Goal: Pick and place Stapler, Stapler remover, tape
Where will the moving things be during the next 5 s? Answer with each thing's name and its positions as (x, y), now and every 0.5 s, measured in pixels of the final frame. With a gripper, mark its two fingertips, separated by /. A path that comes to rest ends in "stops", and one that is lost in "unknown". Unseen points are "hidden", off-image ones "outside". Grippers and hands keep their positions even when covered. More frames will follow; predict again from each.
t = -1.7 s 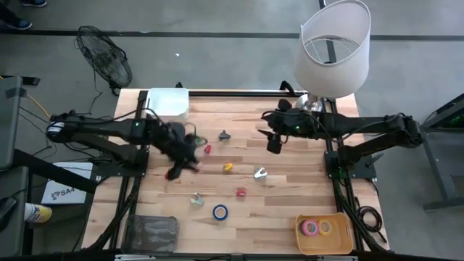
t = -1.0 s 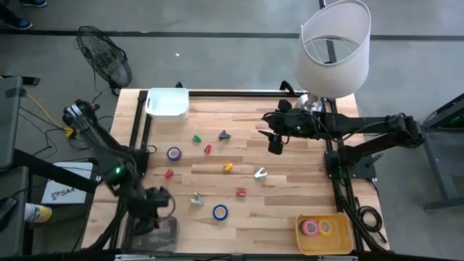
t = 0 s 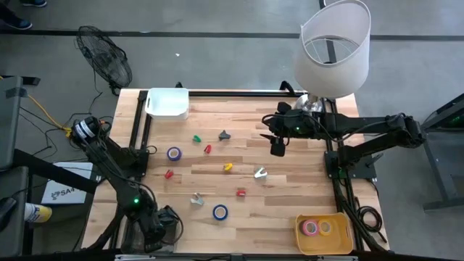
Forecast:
robot's left gripper: (156, 232)/(157, 243) (156, 232)/(157, 243) (163, 203)/(165, 214) (170, 177)/(172, 188) stops
robot's right gripper: (260, 135)/(262, 124) (262, 140)/(262, 129) (265, 156)/(261, 146) (268, 166)/(262, 157) (267, 172)/(260, 162) (268, 176)/(261, 165) (265, 177)/(259, 165) (266, 177)/(259, 167) (265, 177)/(259, 166) (264, 174)/(259, 166) (263, 168)/(257, 160)

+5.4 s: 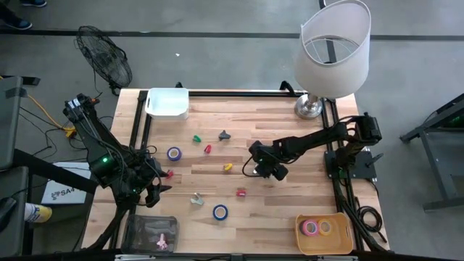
teal staple remover: (259, 171) (259, 171) hidden hidden hidden (216, 132) stops
robot's left gripper: (169, 176)/(172, 187) (169, 176)/(172, 187) (169, 176)/(172, 187) (175, 170)/(178, 182) (199, 148)/(201, 161) (209, 127)/(210, 140) (216, 125)/(217, 139) (215, 126)/(216, 132) stops
robot's right gripper: (264, 170)/(256, 162) (262, 171)/(254, 163) (262, 169)/(257, 164) (258, 161)/(256, 157) (237, 147)/(236, 143) (221, 134)/(221, 129) stops

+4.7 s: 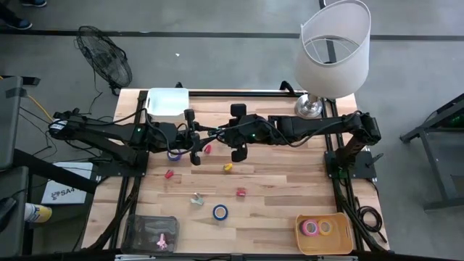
teal staple remover: (215, 132) (215, 132) (215, 131) (208, 141) (187, 171) (160, 207) (157, 231) (159, 233) (159, 231) stops
robot's left gripper: (216, 128)/(217, 136) (216, 128)/(217, 135) (216, 128)/(217, 133) (212, 132)/(212, 137) (184, 174)/(182, 178) (161, 206)/(160, 211) (154, 236)/(153, 240) (154, 227)/(153, 238) (155, 220)/(156, 232) (159, 204)/(160, 216) (158, 201)/(159, 213)
robot's right gripper: (220, 133)/(220, 128) (220, 133)/(219, 128) (220, 133)/(220, 127) (226, 132)/(226, 122) (236, 135)/(236, 125) (240, 140)/(240, 130) (239, 137)/(240, 128) (238, 140)/(238, 130) (230, 141)/(230, 133) stops

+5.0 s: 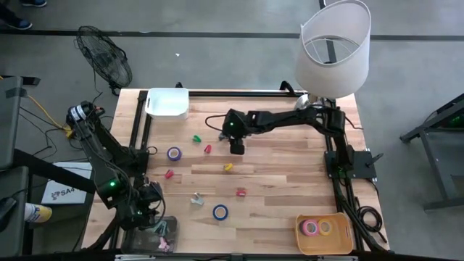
dark gray staple remover: (224, 135) (224, 135) (224, 135) (224, 140) (221, 139) (217, 138) (214, 142) stops
robot's left gripper: (158, 201)/(159, 213) (157, 201)/(159, 213) (157, 201)/(159, 213) (161, 197)/(163, 209) (184, 172)/(187, 184) (209, 147)/(211, 159) (220, 132)/(223, 145) (222, 132)/(224, 146) (221, 131)/(224, 142) stops
robot's right gripper: (228, 141)/(228, 133) (227, 142)/(227, 134) (227, 143)/(227, 139) (229, 143)/(229, 142) (225, 143)/(225, 141) (223, 140)/(223, 138) (221, 144)/(220, 142) (222, 141)/(221, 139) stops

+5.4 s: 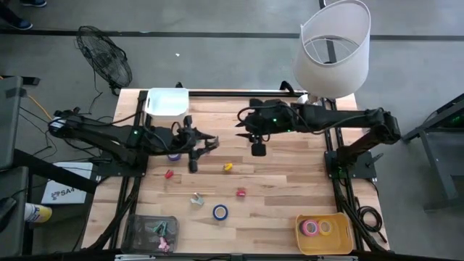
dark gray staple remover: (213, 143) (187, 185) (162, 228) (157, 240) hidden hidden hidden (154, 244) stops
robot's left gripper: (216, 138)/(217, 147) (189, 186)/(186, 193) (163, 221)/(162, 228) (154, 235)/(155, 242) (147, 238)/(149, 244) (147, 238)/(150, 245) (155, 235)/(159, 246) (163, 228)/(169, 239) (187, 195)/(185, 209) (199, 185)/(189, 196) (199, 187)/(188, 197)
robot's right gripper: (236, 135)/(236, 128) (246, 131)/(246, 123) (267, 142)/(267, 136) (280, 149)/(280, 144) (285, 153)/(285, 148) (286, 154)/(286, 151) stops

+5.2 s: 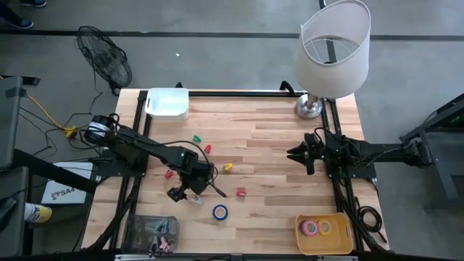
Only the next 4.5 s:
robot's left gripper: (199, 188)/(187, 199) (201, 187)/(189, 198) (202, 187)/(190, 200) (202, 190)/(192, 204) (202, 188)/(193, 202) (200, 191)/(191, 205) (201, 190)/(192, 204) (201, 193)/(196, 200) (203, 195)/(201, 199) (197, 198)/(194, 203)

